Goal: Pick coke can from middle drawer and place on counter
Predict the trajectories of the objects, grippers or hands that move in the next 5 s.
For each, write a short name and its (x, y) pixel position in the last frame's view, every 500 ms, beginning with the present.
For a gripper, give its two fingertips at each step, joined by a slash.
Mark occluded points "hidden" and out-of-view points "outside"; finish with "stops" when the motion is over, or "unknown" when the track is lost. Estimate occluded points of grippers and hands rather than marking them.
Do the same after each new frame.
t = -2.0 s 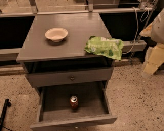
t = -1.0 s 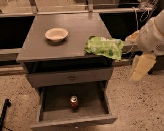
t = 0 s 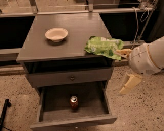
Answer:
robot gripper: (114, 52)/(119, 95) (95, 59)/(98, 98) (75, 65)/(76, 102) (75, 71)/(76, 105) (75, 77)/(75, 109) (75, 81)/(75, 112) (75, 82)/(75, 112) (72, 88)/(73, 117) (70, 93)/(70, 119) (70, 93)/(71, 119) (74, 92)/(73, 117)

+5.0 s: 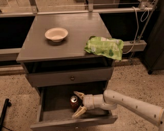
robot gripper: (74, 92)/(73, 117) (76, 91)/(73, 116) (78, 90)/(74, 114) (78, 90)/(74, 114) (78, 90)/(73, 113) (77, 89)/(72, 112) (77, 90)/(72, 114) (79, 92)/(74, 115) (80, 92)/(74, 115) (80, 91)/(73, 114) (78, 89)/(72, 111)

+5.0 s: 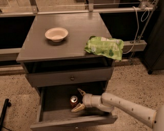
red coke can: (74, 103) (75, 101) (75, 101) (71, 99) (66, 96) (65, 96) (60, 96) (53, 92) (46, 81) (41, 71) (42, 60)
robot gripper: (78, 89)/(72, 111) (76, 93)/(71, 105) (76, 94)/(71, 103) (71, 92)/(67, 102) (65, 88)/(63, 100) (63, 88)/(62, 100) (59, 89)/(58, 101) (50, 84)/(51, 98) (42, 72)/(43, 89) (37, 60)/(38, 78) (40, 48)/(38, 67)

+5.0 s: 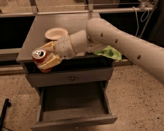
red coke can: (42, 60) (48, 47) (53, 33) (68, 32) (83, 30) (80, 33) (78, 34) (79, 37) (79, 40) (79, 40) (80, 39)
robot gripper: (40, 48)/(38, 67) (46, 34)/(42, 53) (53, 20)/(46, 39) (69, 20)/(61, 35) (86, 20)/(76, 31) (83, 24)/(74, 34) (81, 25)/(73, 34) (81, 27)/(73, 38) (80, 30)/(74, 42) (80, 30)/(74, 42) (80, 28)/(74, 43)

